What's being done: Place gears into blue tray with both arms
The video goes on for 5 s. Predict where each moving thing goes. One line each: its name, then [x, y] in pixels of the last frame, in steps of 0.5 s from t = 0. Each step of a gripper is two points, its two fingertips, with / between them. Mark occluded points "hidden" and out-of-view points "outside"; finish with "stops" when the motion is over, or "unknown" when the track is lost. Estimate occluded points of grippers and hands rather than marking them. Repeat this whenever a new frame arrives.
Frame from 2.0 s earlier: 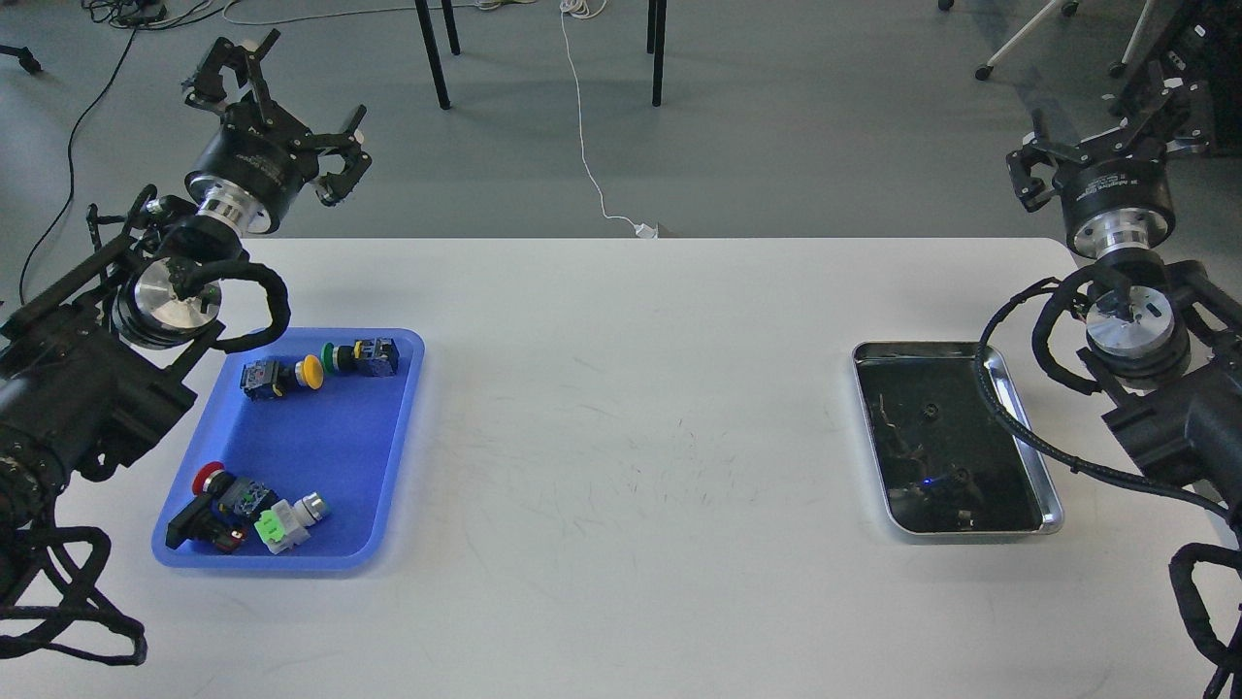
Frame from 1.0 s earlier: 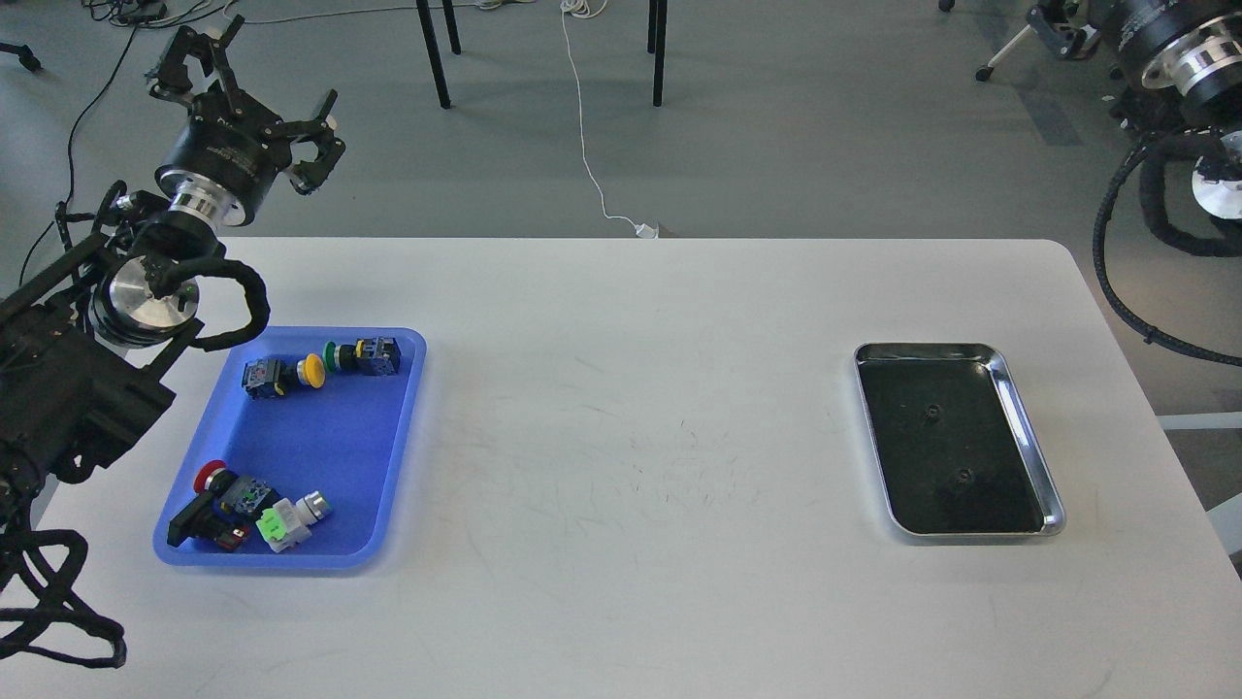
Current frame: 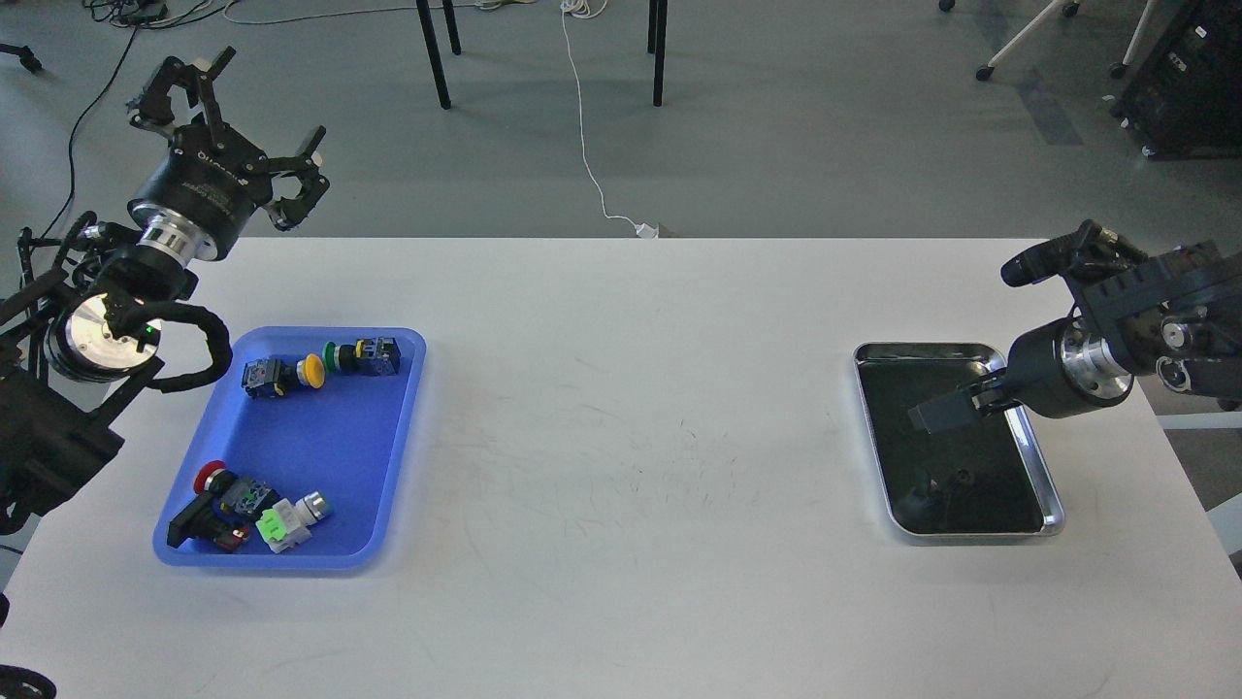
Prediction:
small black gear: [965, 476] [965, 476] hidden hidden hidden [767, 394] [625, 465] [631, 495] stops
robot's left gripper: [227, 54]/[314, 122] [224, 61]/[310, 128] [204, 57]/[293, 125] [205, 66]/[293, 133] [200, 65]/[287, 132] [202, 65]/[290, 133] [191, 64]/[279, 132] [192, 69]/[280, 137] [188, 68]/[276, 136] [275, 51]/[340, 133] [546, 136]/[536, 205]
robot's right gripper: [913, 403]/[980, 379] [948, 478]/[994, 458] [957, 482]/[991, 467] [958, 487]/[977, 480] [958, 463]/[970, 459] [797, 392]/[807, 388] [617, 463]/[626, 457] [626, 501]/[637, 493] [600, 481]/[648, 452] [735, 152]/[776, 180] [1035, 22]/[994, 102]

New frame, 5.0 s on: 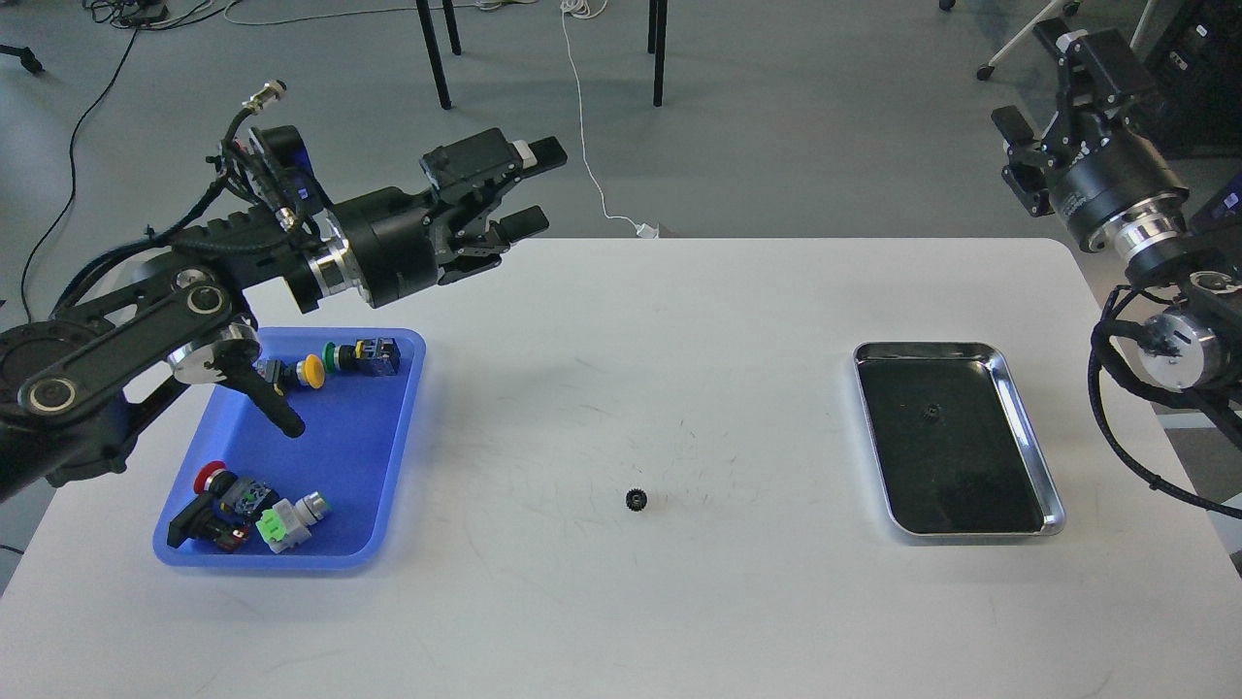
small black gear: [637, 499] [637, 499] [637, 499] [635, 499] [600, 459] [549, 396] hidden [307, 433] stops
robot's left gripper: [569, 154]/[553, 216] [733, 399]/[680, 366] [715, 507]/[686, 455] [675, 512]/[658, 484] [640, 502]/[634, 493] [476, 359]/[467, 352] [333, 424]/[311, 413] [338, 315]/[284, 314] [342, 41]/[379, 126] [345, 50]/[418, 125] [358, 55]/[433, 128]
robot's right gripper: [1059, 27]/[1009, 108] [1143, 167]/[1049, 227] [1139, 256]/[1050, 311] [1140, 253]/[1050, 307] [1143, 249]/[1051, 303] [1153, 243]/[1060, 297] [1146, 240]/[1052, 294] [1188, 234]/[1092, 292] [1159, 111]/[1117, 193] [934, 243]/[979, 269] [920, 407]/[963, 388]

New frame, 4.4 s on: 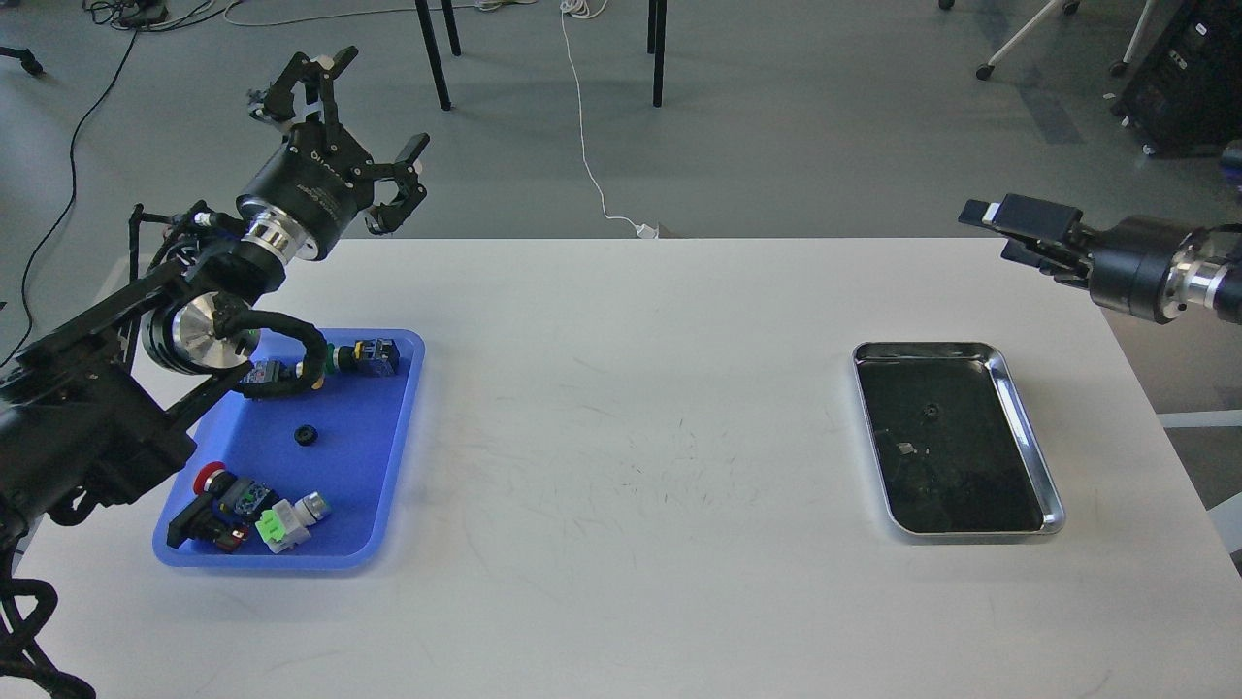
small black gear: [933, 412] hidden hidden hidden hidden hidden hidden hidden hidden [627, 480] [627, 480]
robot's left gripper: [348, 53]/[419, 129] [358, 50]/[433, 124] [349, 65]/[425, 137] [346, 65]/[420, 137] [345, 64]/[420, 136] [338, 63]/[413, 136] [335, 60]/[411, 133] [305, 57]/[382, 131] [306, 59]/[382, 133] [286, 37]/[362, 119] [541, 138]/[521, 190]
robot's right gripper: [968, 210]/[1006, 246] [914, 391]/[960, 374] [918, 410]/[957, 391] [906, 412]/[938, 396] [922, 422]/[938, 414] [910, 393]/[921, 387] [680, 383]/[690, 376] [609, 474]/[620, 466] [613, 492]/[645, 466] [635, 268]/[687, 259] [912, 105]/[910, 169]

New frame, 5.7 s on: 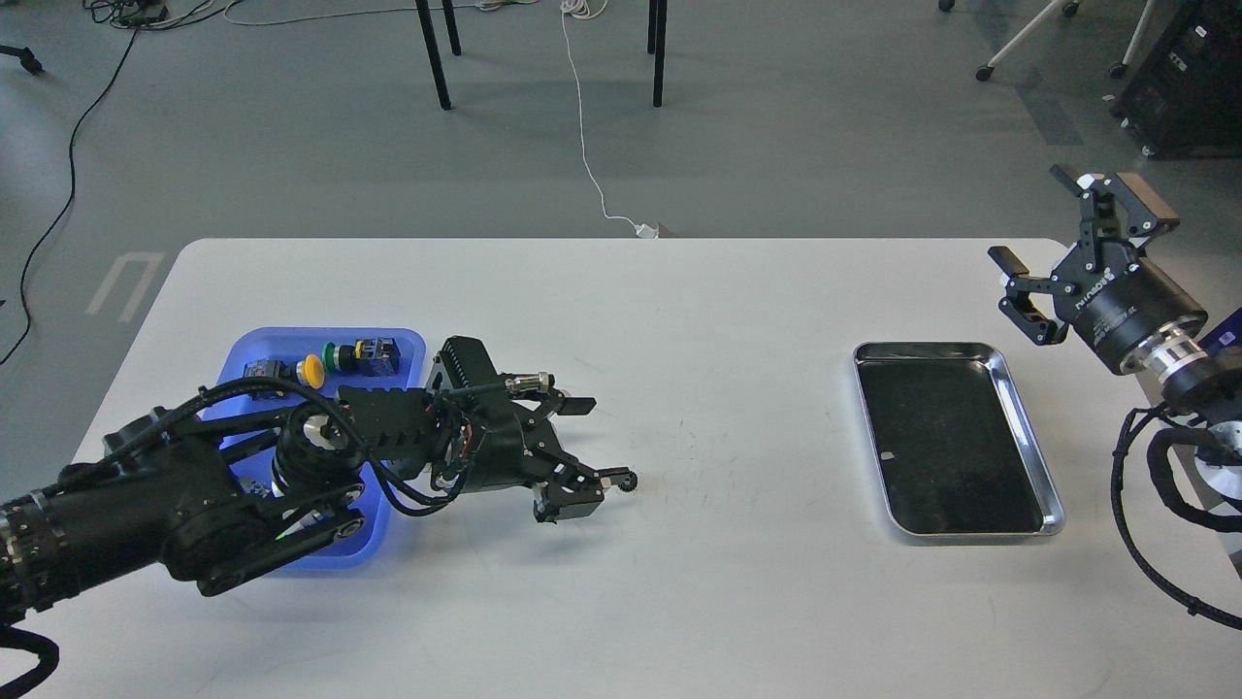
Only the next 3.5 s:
small black gear: [627, 480] [627, 480] [622, 468] [616, 452] [529, 415] [344, 393] [336, 439] [334, 462]
robot's left gripper: [629, 467]/[600, 412] [643, 496]/[620, 454] [640, 489]/[627, 468] [622, 470]/[617, 463] [560, 398]/[554, 390] [331, 405]/[323, 399] [357, 441]/[324, 415] [352, 184]/[320, 220]
robot's right gripper: [1060, 168]/[1000, 242] [1044, 236]/[989, 306] [1042, 230]/[984, 300] [1050, 217]/[989, 287] [1060, 203]/[996, 274] [1064, 199]/[998, 269] [1073, 197]/[1006, 268] [1147, 143]/[1065, 213]

